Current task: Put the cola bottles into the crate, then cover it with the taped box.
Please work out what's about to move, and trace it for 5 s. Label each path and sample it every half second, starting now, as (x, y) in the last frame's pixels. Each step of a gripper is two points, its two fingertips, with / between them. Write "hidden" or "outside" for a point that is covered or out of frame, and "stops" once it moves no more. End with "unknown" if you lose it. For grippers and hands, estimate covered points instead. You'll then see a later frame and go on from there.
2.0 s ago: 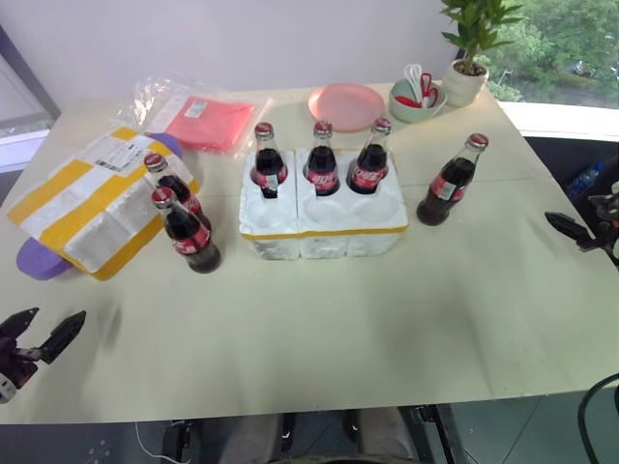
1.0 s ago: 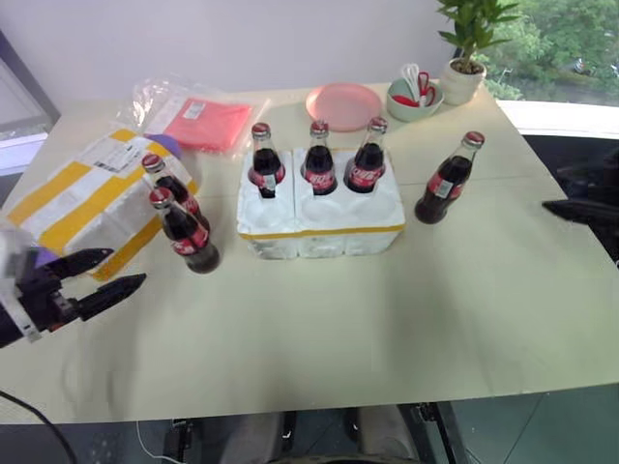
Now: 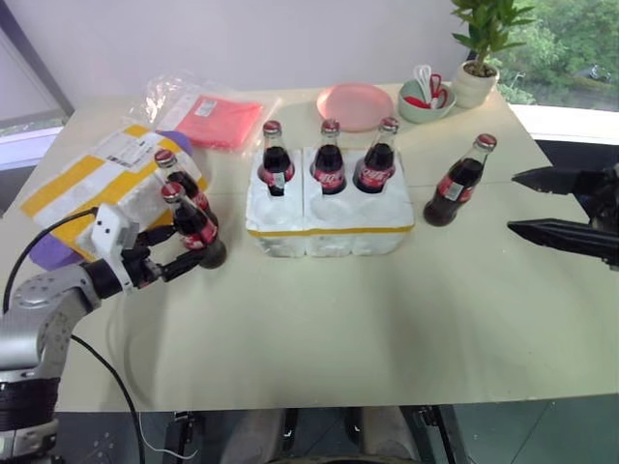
glass cola bottle: (197, 229) (194, 228) (199, 219) (236, 197) (286, 196) (335, 194) (338, 194) stops
glass cola bottle: (189, 193) (189, 193) (189, 193) (189, 193) (189, 193) (189, 193) (194, 192) (197, 191) (198, 191) (199, 179) (212, 135)
left gripper: (178, 227)/(208, 250) (183, 231)/(215, 246) (195, 227)/(227, 245) (238, 204)/(271, 229) (288, 198)/(314, 224) (339, 191)/(356, 218) (249, 199)/(281, 225) (179, 211)/(217, 229) (183, 182)/(218, 196) (200, 167)/(230, 178) (221, 128)/(250, 139)
right gripper: (512, 178)/(507, 224) (507, 174)/(500, 220) (495, 183)/(487, 226) (491, 188)/(481, 231) (491, 192)/(478, 234) (491, 196)/(475, 238) (475, 195)/(462, 238) (462, 192)/(453, 235) (463, 190)/(454, 235) (472, 184)/(462, 229) (475, 187)/(463, 230)

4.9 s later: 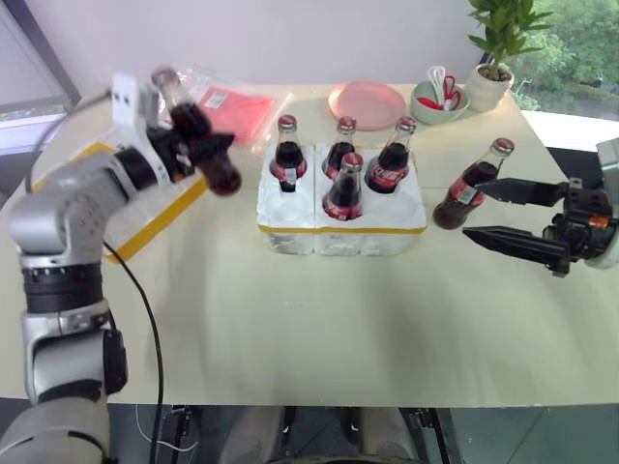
glass cola bottle: (196, 133) (273, 140) (284, 153) (280, 177) (277, 189) stops
glass cola bottle: (465, 187) (465, 187) (465, 187) (465, 187) (460, 185) (458, 185) (458, 185) (457, 184) (440, 138) (404, 164) (384, 182)
left gripper: (206, 126)/(235, 136) (282, 137)/(309, 150) (293, 156)/(319, 170) (288, 178)/(310, 194) (265, 166)/(293, 194) (280, 193)/(295, 241) (291, 199)/(305, 252) (297, 205)/(309, 257) (297, 199)/(309, 249) (289, 190)/(305, 239) (283, 189)/(301, 238)
right gripper: (474, 187)/(462, 230) (481, 188)/(465, 230) (481, 190)/(461, 230) (474, 183)/(457, 223) (488, 192)/(457, 222) (491, 185)/(454, 199) (468, 182)/(433, 191) (462, 177)/(432, 186) (431, 135)/(404, 148) (401, 161)/(373, 179) (387, 177)/(357, 200)

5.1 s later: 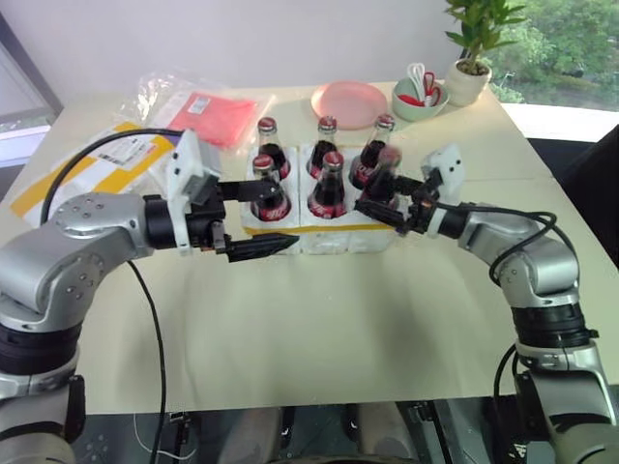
white foam box with yellow tape: (111, 193) (111, 193) (111, 193) (110, 179) (111, 106) (112, 34) (234, 27) (325, 57) (356, 100) (342, 110) (336, 128)
left gripper: (282, 189)/(300, 238) (152, 195)/(191, 231) (45, 236)/(80, 257) (49, 221)/(74, 241) (45, 153)/(67, 173) (41, 85)/(60, 104) (148, 59)/(156, 82) (211, 63)/(208, 92) (233, 94)/(218, 125) (228, 114)/(216, 143) (221, 114)/(216, 157)
right gripper: (385, 180)/(355, 203) (430, 163)/(412, 199) (474, 154)/(461, 196) (491, 128)/(472, 173) (502, 127)/(481, 172) (514, 127)/(490, 171) (512, 131)/(487, 173) (511, 137)/(485, 176) (512, 141)/(484, 178) stops

